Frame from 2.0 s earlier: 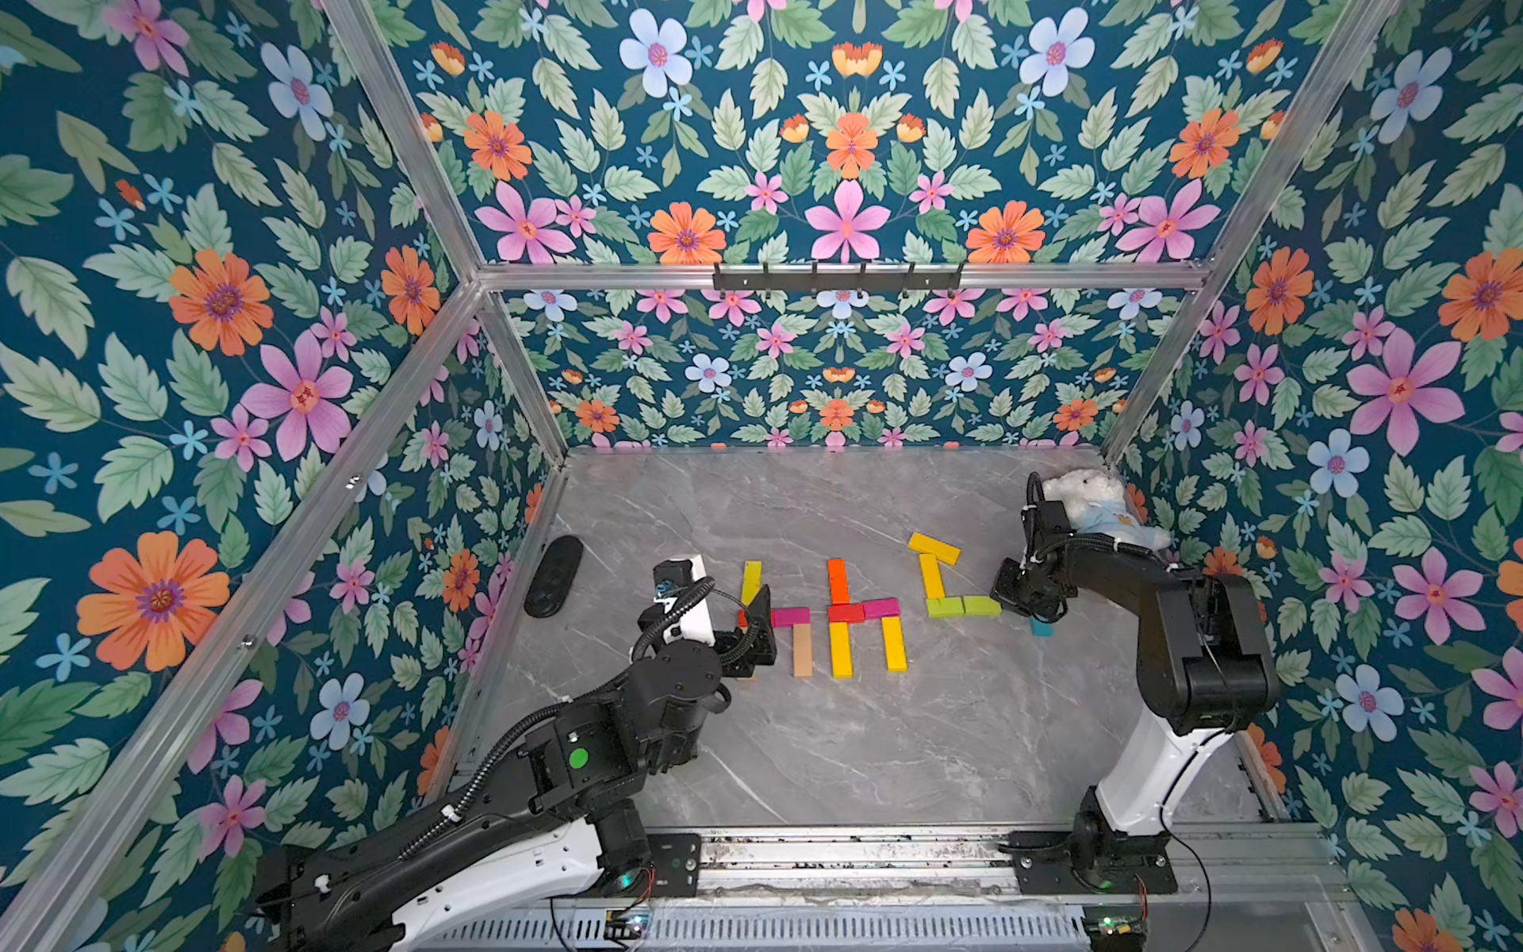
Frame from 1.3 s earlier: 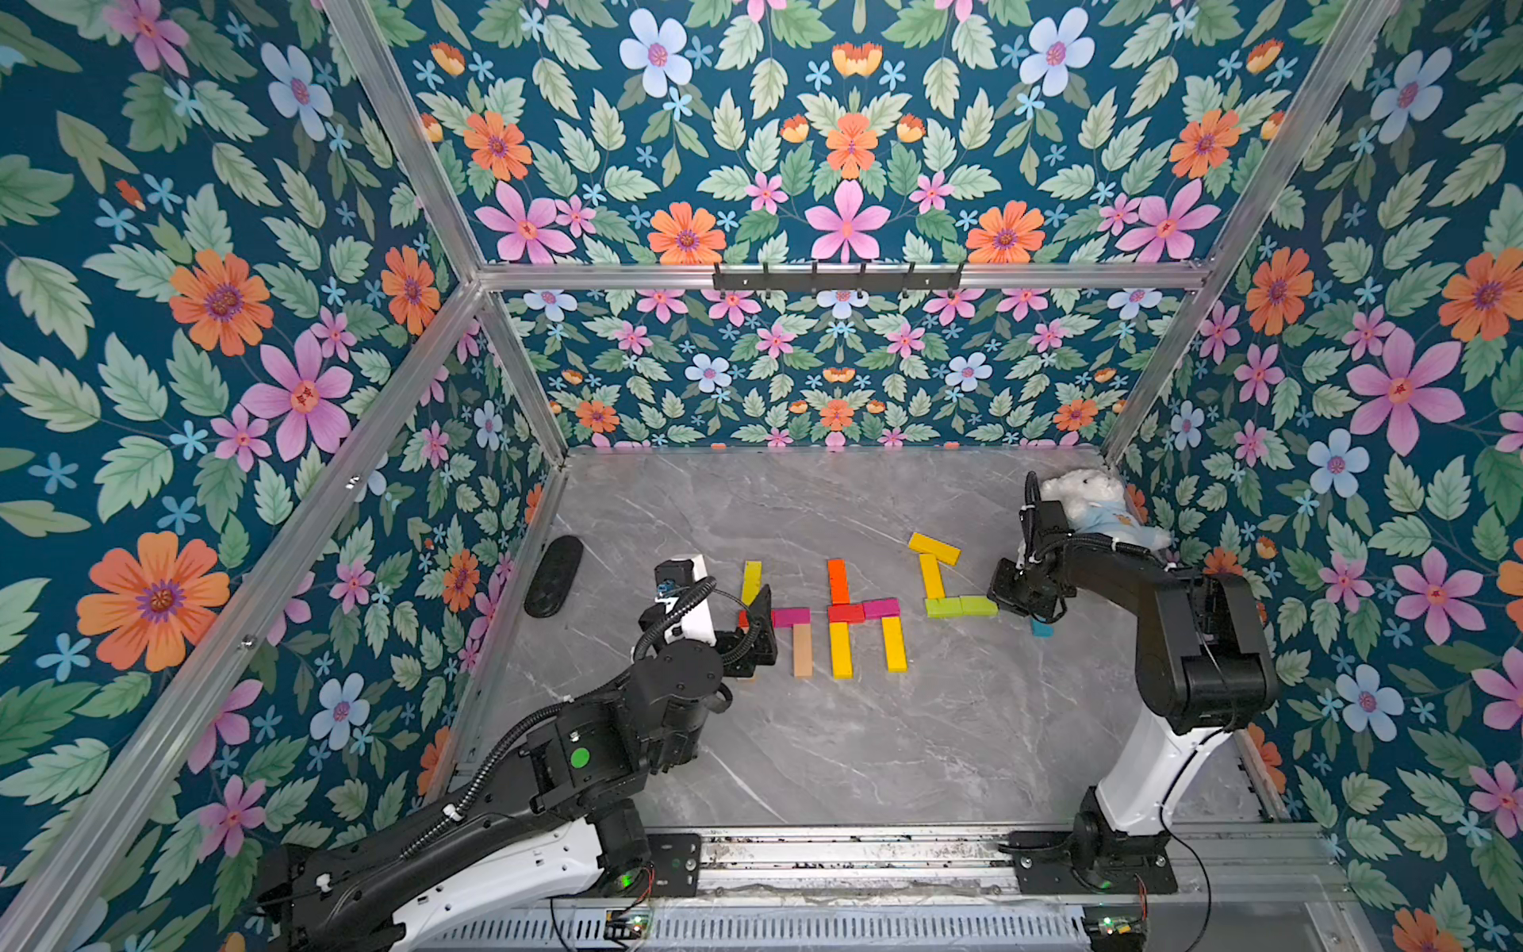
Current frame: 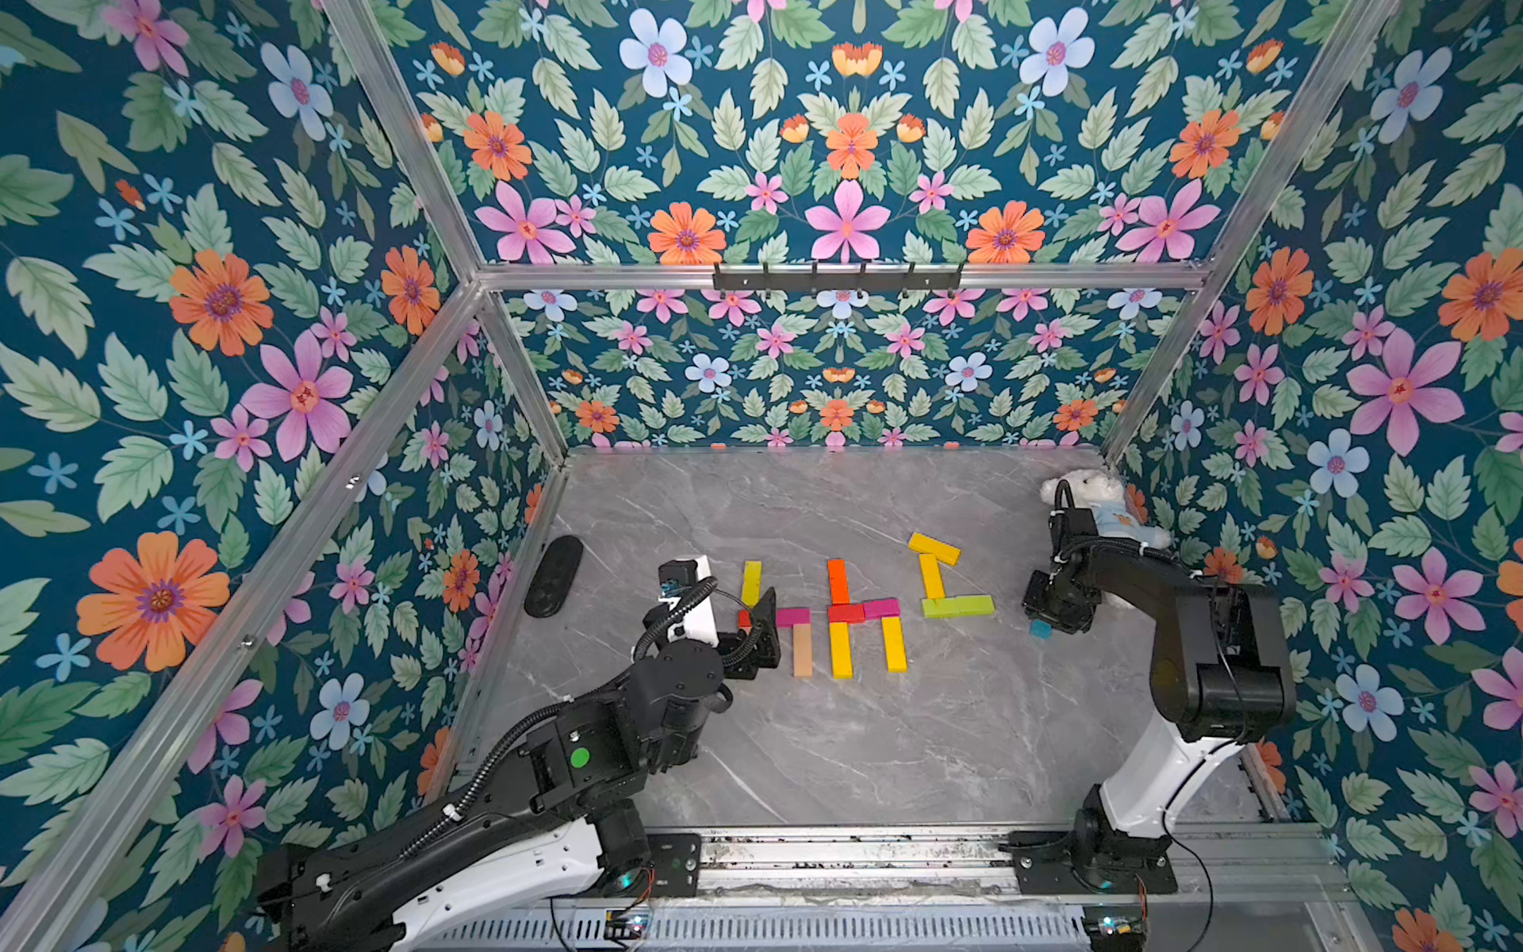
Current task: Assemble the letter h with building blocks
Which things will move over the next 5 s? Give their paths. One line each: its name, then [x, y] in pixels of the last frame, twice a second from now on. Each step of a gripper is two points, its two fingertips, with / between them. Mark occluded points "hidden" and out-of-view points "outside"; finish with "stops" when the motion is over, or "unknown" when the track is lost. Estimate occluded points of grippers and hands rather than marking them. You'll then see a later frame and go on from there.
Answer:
teal block: [1035, 612] [995, 614] [953, 652] [939, 658] [938, 651] stops
right gripper: [1026, 609]/[1049, 614] [984, 613]/[1010, 616] [939, 650]/[968, 651] [925, 654]/[953, 654] [923, 646]/[952, 646] [923, 643]/[952, 643] [921, 643]/[954, 643] [921, 605]/[951, 603] [921, 559]/[946, 553] [914, 546]/[934, 531] [915, 549]/[930, 533]

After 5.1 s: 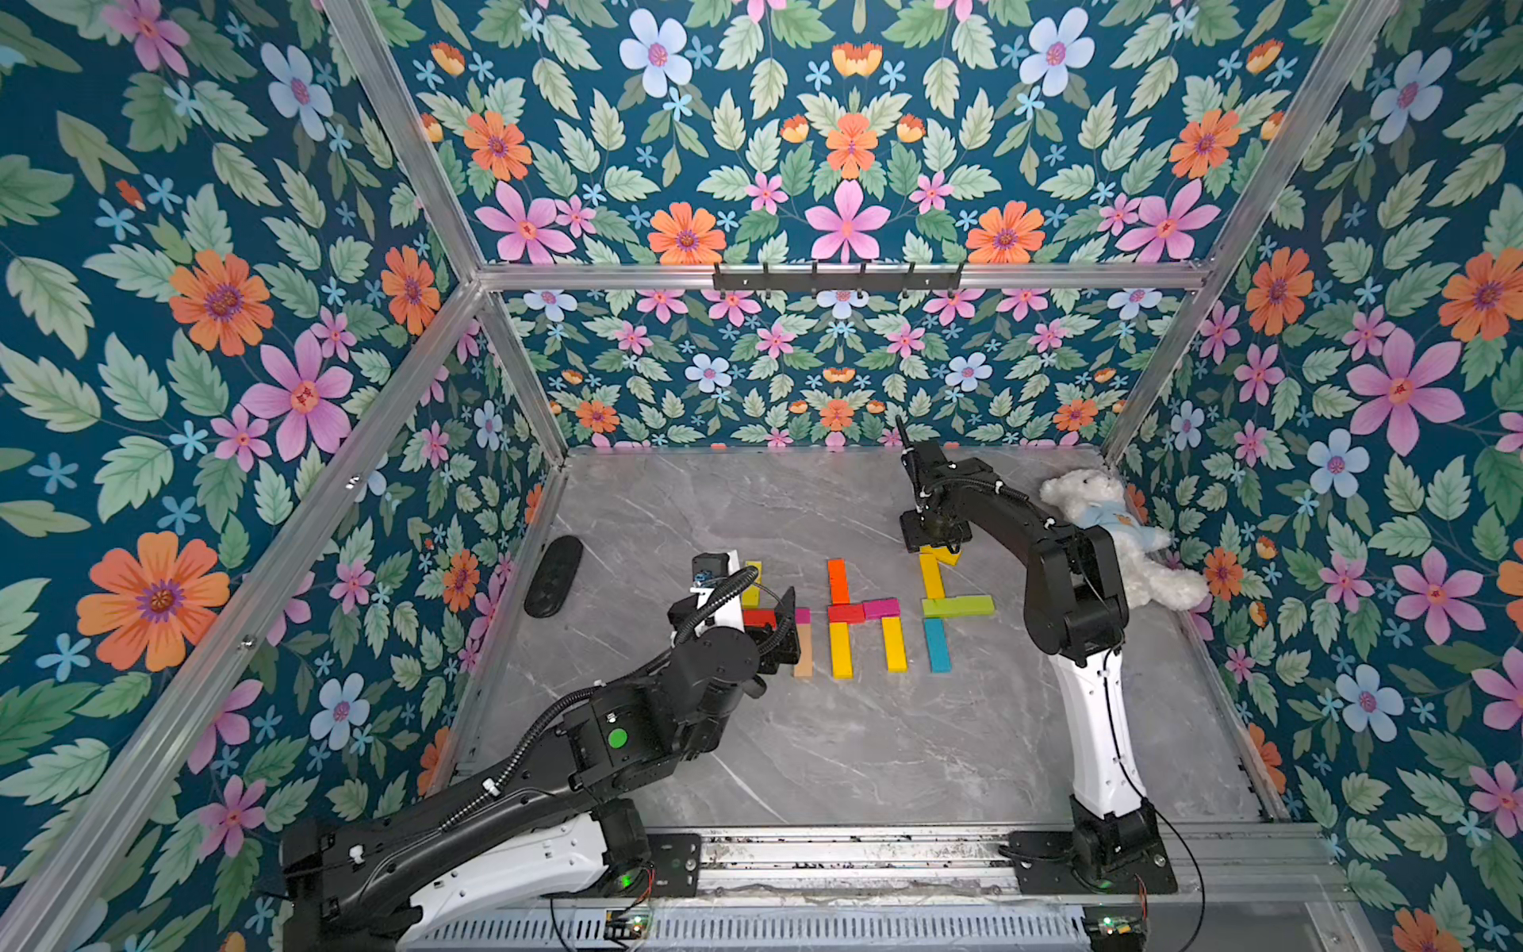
long yellow block: [935, 547] [957, 547] [973, 582] [990, 617] [995, 656] [991, 653] stops
left gripper: [747, 583]/[792, 588] [757, 581]/[800, 585] [805, 607]/[844, 615] [854, 632]/[889, 645] [873, 648]/[907, 662] [873, 648]/[905, 662] stops
right gripper: [916, 550]/[930, 533] [940, 547]/[968, 540] [958, 581]/[986, 577] [976, 615]/[1004, 614] [981, 650]/[1010, 650] [977, 645]/[1005, 645] [974, 643]/[1006, 643] [982, 646]/[1005, 646] [987, 677]/[998, 679] stops

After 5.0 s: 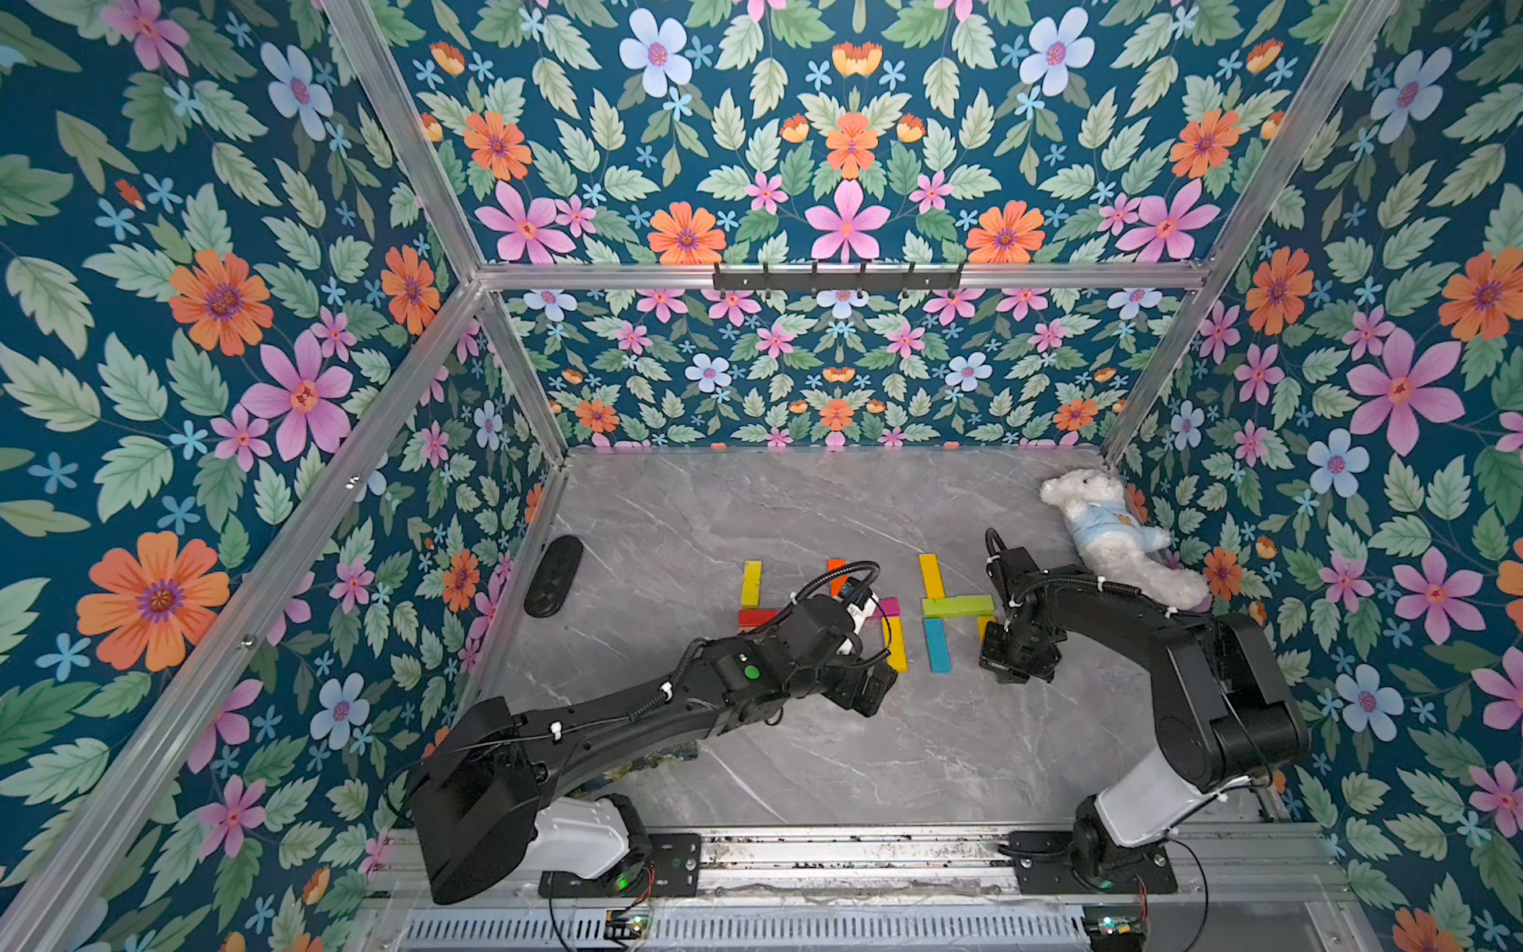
left gripper: [864, 643]/[895, 657] [864, 643]/[895, 657] [864, 643]/[895, 657] [838, 628]/[872, 639] [826, 619]/[861, 628] stops
right gripper: [983, 666]/[995, 669] [981, 662]/[992, 664] [978, 654]/[990, 659] [979, 630]/[991, 633] [983, 576]/[992, 581] [973, 578]/[983, 583] [969, 585]/[978, 587] [966, 585]/[976, 590] [966, 588]/[976, 590] [963, 591]/[973, 596] [949, 640]/[961, 645]

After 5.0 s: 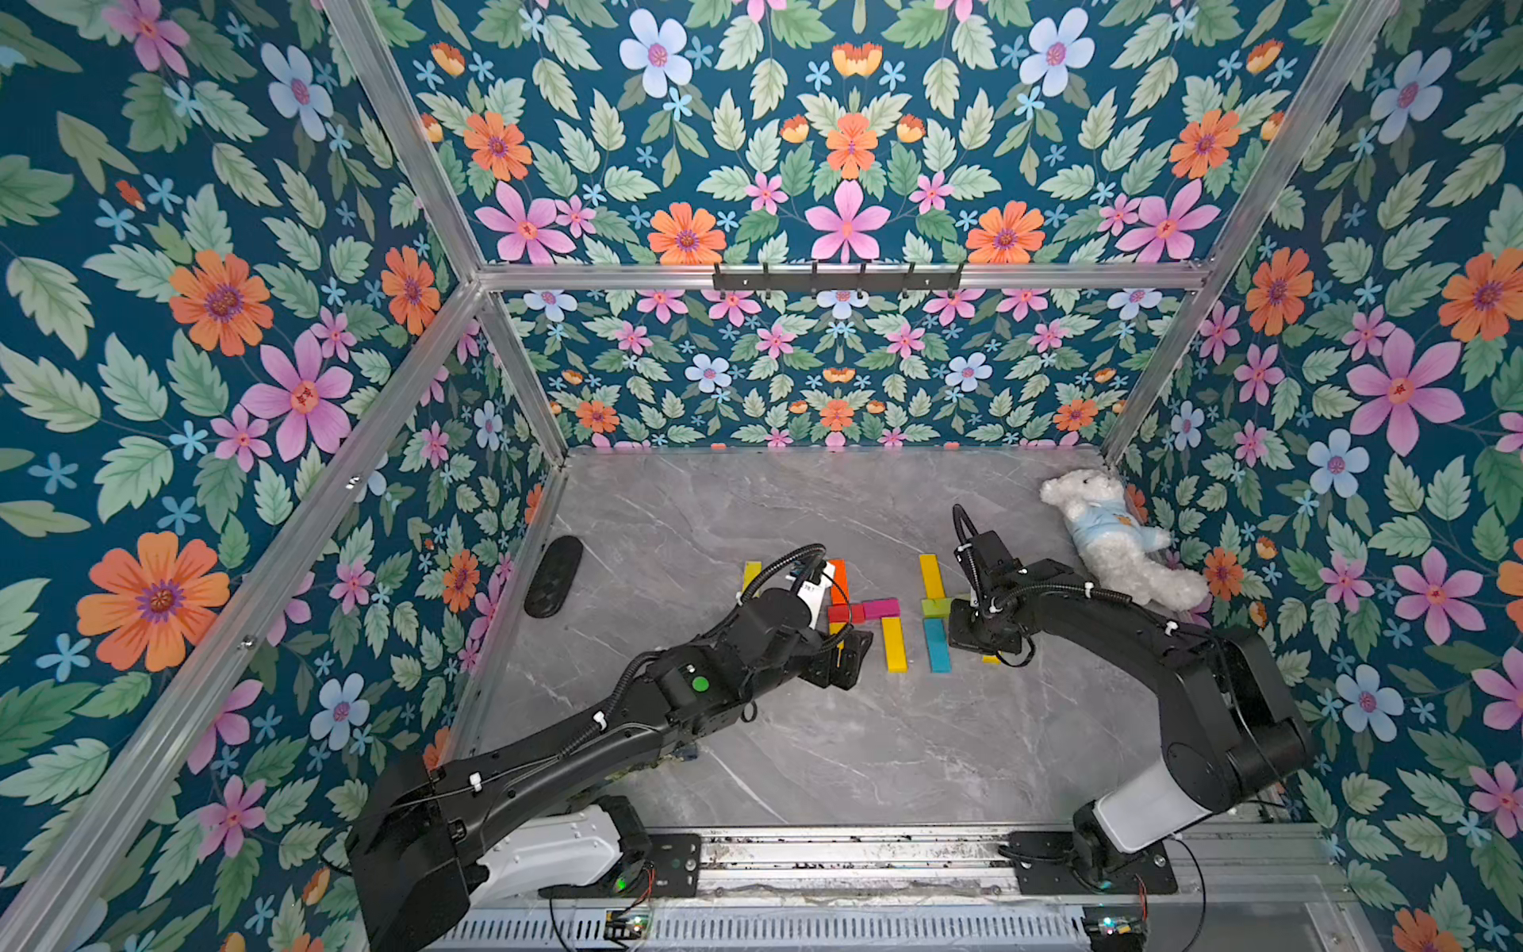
left gripper: [821, 619]/[859, 628] [819, 619]/[857, 628] [816, 619]/[854, 628] [809, 614]/[850, 624] [752, 566]/[797, 566] [638, 524]/[695, 528] [619, 546]/[678, 548] [600, 569]/[661, 568] stops
right gripper: [949, 640]/[961, 645] [954, 646]/[966, 650] [959, 652]/[971, 654] [959, 631]/[971, 635] [973, 595]/[985, 600] [983, 593]/[997, 600] [1000, 601]/[1019, 608] [1017, 608]/[1041, 616] [1015, 607]/[1066, 614] [1014, 604]/[1078, 608] [1014, 602]/[1080, 607]

